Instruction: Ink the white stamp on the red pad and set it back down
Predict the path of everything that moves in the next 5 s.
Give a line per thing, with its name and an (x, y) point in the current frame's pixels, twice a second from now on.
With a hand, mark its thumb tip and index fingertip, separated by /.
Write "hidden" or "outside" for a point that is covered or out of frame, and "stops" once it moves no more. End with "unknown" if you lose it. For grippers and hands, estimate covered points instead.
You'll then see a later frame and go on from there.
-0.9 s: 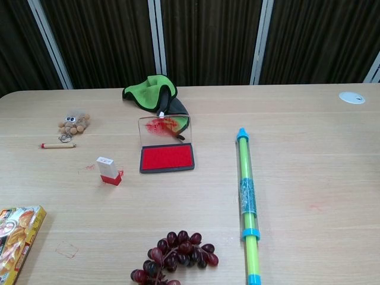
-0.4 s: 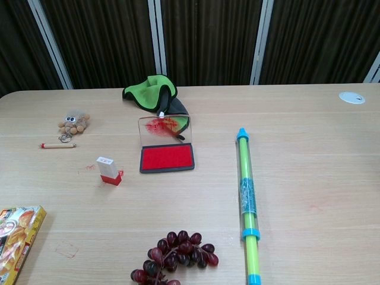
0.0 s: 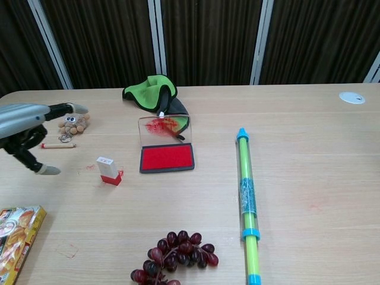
white stamp with red base: (109, 171) (109, 171) (109, 171) (109, 171) (109, 171) (109, 170) (122, 136) (149, 138) (158, 144) (159, 147) (156, 137)
five-fingered robot hand: (59, 172)/(87, 111) (88, 167)/(106, 140) (98, 167)/(112, 152) (105, 170)/(117, 157) (108, 170)/(117, 161) (110, 165)/(116, 160) (123, 131)/(129, 126) (152, 134)/(156, 129) (161, 140)/(165, 134) (162, 144)/(166, 138) (159, 133)/(163, 127)

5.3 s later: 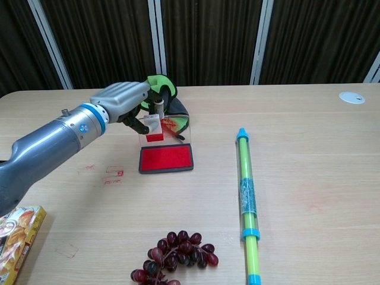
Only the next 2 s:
white stamp with red base: (153, 128) (119, 142) (108, 154) (111, 155) (112, 154)
five-fingered robot hand: (156, 125)/(160, 119) (122, 139)/(126, 133) (111, 151)/(115, 146) (110, 158)/(120, 140) (82, 142)/(97, 101)

